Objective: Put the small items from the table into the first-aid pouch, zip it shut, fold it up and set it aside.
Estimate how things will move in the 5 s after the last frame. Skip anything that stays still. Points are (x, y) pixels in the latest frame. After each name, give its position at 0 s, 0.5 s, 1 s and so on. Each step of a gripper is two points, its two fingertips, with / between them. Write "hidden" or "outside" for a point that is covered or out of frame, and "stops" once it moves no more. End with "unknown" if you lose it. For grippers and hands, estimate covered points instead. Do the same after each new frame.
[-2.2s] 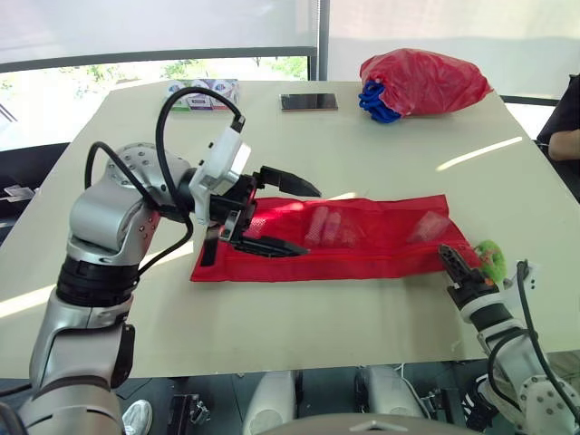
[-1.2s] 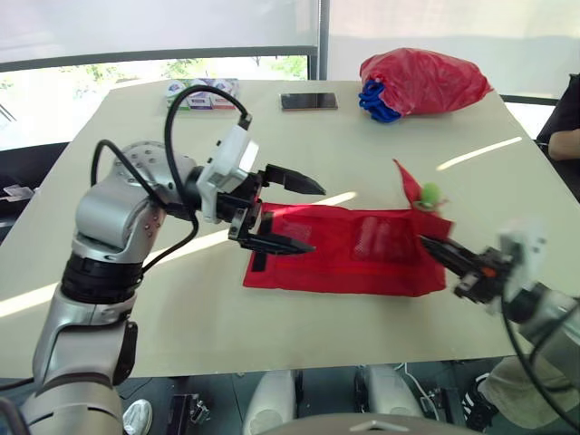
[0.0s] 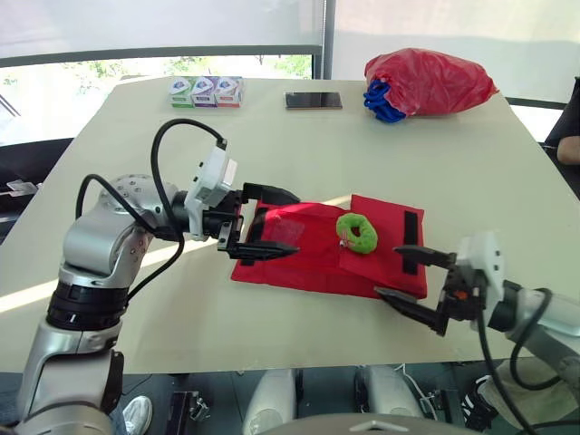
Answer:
red first-aid pouch: (332, 248) (332, 248) (334, 249) (334, 250) (335, 247) (330, 241) (337, 237) (358, 236) (367, 236) (376, 243) (382, 242)
left gripper: (301, 200)/(300, 249) (258, 231)/(272, 255) (238, 242)/(254, 249) (257, 263)/(262, 260) (254, 254)/(259, 250) (250, 242)/(255, 238) (284, 229)/(288, 226) (346, 219)/(351, 215) (381, 228)/(386, 225) (398, 242)/(404, 243) (406, 241)/(412, 251)
right gripper: (392, 249)/(373, 289) (419, 223)/(401, 270) (404, 210)/(389, 261) (398, 205)/(380, 257) (389, 200)/(372, 249) (374, 219)/(366, 241) (364, 237)/(361, 242) (357, 242)/(354, 247) (372, 247)/(369, 253) (438, 246)/(431, 253) (462, 229)/(441, 252)

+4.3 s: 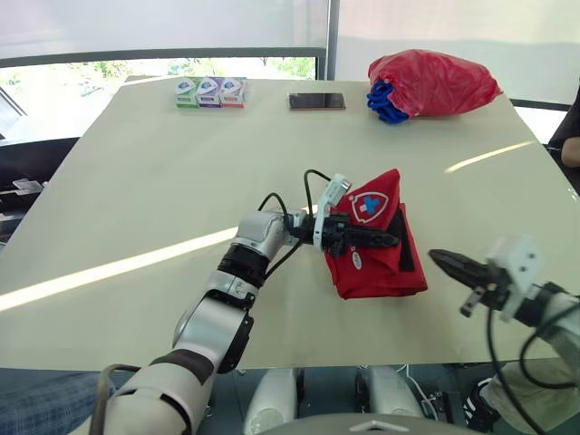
left gripper: (396, 243)/(401, 240) (403, 241)/(409, 248) (411, 240)/(418, 256) (407, 254)/(412, 265) (411, 245)/(415, 250) (424, 224)/(428, 228) (422, 248)/(425, 252) (423, 218)/(425, 222) (400, 205)/(402, 210) (370, 189)/(373, 203) (291, 171)/(293, 215)
right gripper: (430, 251)/(428, 254) (454, 235)/(437, 252) (478, 218)/(447, 251) (488, 221)/(453, 258) (505, 244)/(472, 282) (538, 253)/(503, 291) (534, 259)/(501, 296) (527, 254)/(496, 291) (517, 247)/(486, 285) (501, 236)/(472, 269) (452, 236)/(433, 253)

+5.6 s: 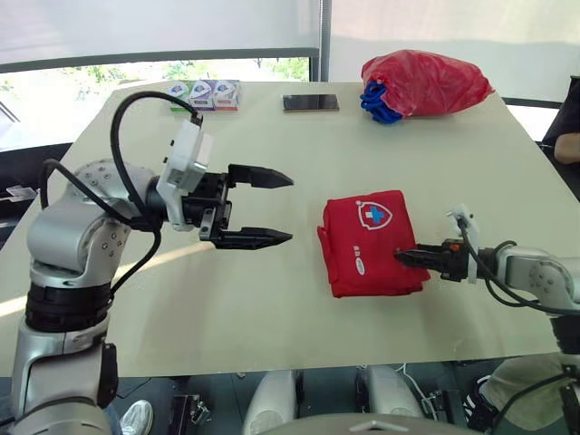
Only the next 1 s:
red first-aid pouch: (372, 244) (405, 198) (469, 163)
left gripper: (295, 183)/(294, 237) (296, 175)/(297, 229) (315, 154)/(317, 211)
right gripper: (399, 256)/(393, 255) (426, 217)/(421, 214) (477, 175)/(472, 173)

